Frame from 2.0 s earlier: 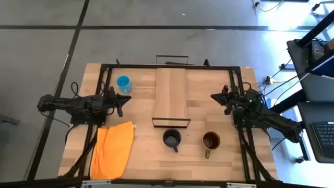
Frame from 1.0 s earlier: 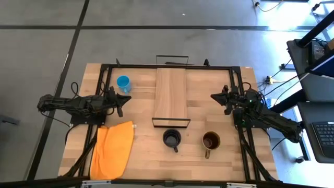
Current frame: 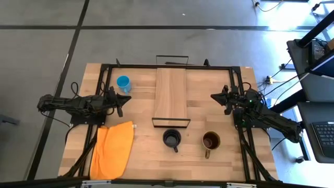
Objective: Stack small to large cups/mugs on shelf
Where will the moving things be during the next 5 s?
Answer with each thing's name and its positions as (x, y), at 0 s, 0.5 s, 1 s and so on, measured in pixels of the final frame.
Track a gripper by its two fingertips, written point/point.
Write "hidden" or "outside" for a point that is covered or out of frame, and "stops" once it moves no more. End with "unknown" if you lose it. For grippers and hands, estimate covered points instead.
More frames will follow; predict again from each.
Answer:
robot's right gripper: (211, 96)/(211, 96) (211, 96)/(211, 96) (214, 90)/(214, 90) (225, 84)/(224, 84) (224, 84)/(224, 84) (224, 84)/(224, 84) (223, 84)/(223, 84) (223, 84)/(223, 84) (223, 84)/(223, 84) (221, 85)/(221, 85) (220, 85)/(220, 85)

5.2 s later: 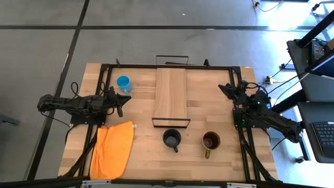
robot's right gripper: (219, 86)/(219, 86) (218, 86)/(218, 86) (218, 86)/(218, 86) (216, 87)/(216, 87) (214, 88)/(214, 88) (212, 90)/(212, 90) (214, 86)/(214, 86) stops

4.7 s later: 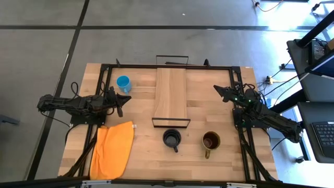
robot's left gripper: (131, 97)/(131, 97) (131, 97)/(131, 97) (131, 96)/(132, 97) (130, 91)/(130, 91) (130, 91)/(130, 91) (130, 91)/(130, 91) (129, 90)/(129, 90) (128, 88)/(128, 88) (120, 90)/(120, 90) (118, 88)/(118, 88) (116, 86)/(116, 88)
robot's right gripper: (214, 86)/(214, 86) (214, 86)/(214, 86) (214, 85)/(214, 85) (214, 85)/(214, 85) (214, 85)/(214, 85) (214, 85)/(214, 85) (214, 85)/(214, 85) (214, 85)/(214, 85) (213, 87)/(213, 88) (229, 82)/(229, 82) (234, 83)/(233, 83)

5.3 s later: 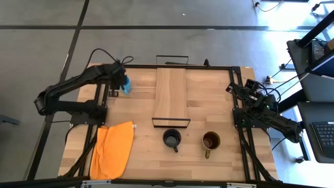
small blue mug: (124, 85) (124, 85) (124, 85) (123, 85) (123, 85) (126, 84) (142, 76) (158, 69) (171, 69) stops
robot's left gripper: (120, 79)/(120, 84) (117, 75)/(119, 81) (122, 86)/(122, 92) (121, 85)/(121, 90) (119, 86)/(120, 92) (121, 89)/(121, 90) (134, 81)/(134, 82) (158, 71)/(158, 71) (173, 72)/(173, 72) stops
robot's right gripper: (233, 85)/(233, 85) (234, 82)/(233, 82) (230, 83)/(230, 82) (230, 83)/(230, 83) (229, 83)/(229, 83) (227, 81)/(227, 81) (227, 79)/(227, 79) stops

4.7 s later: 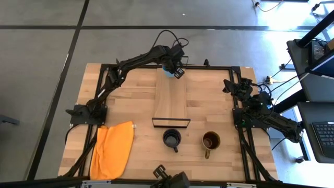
robot's left gripper: (175, 71)/(175, 71) (175, 72)/(175, 72) (175, 76)/(175, 76) (176, 75)/(177, 76) (177, 74)/(179, 75) (178, 71)/(180, 72) (184, 75)/(185, 77) (185, 82)/(185, 82) (183, 77)/(183, 77) (184, 77)/(184, 77) (181, 76)/(181, 76)

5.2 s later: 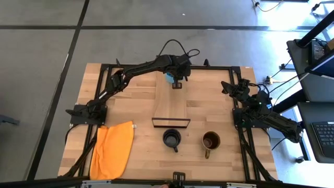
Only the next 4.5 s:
robot's left gripper: (181, 77)/(181, 77) (182, 76)/(182, 76) (182, 74)/(182, 74) (182, 85)/(182, 85) (165, 91)/(166, 94) (144, 107)/(149, 110) (144, 135)/(149, 136) (156, 138)/(161, 138) (167, 139)/(171, 140) (159, 137)/(164, 138)
robot's right gripper: (222, 82)/(222, 82) (222, 82)/(222, 82) (221, 82)/(221, 82) (220, 83)/(220, 83) (221, 85)/(221, 85) (220, 86)/(219, 86) (218, 86)/(217, 87) (218, 86)/(217, 87) (218, 92)/(216, 92) (216, 93)/(215, 93)

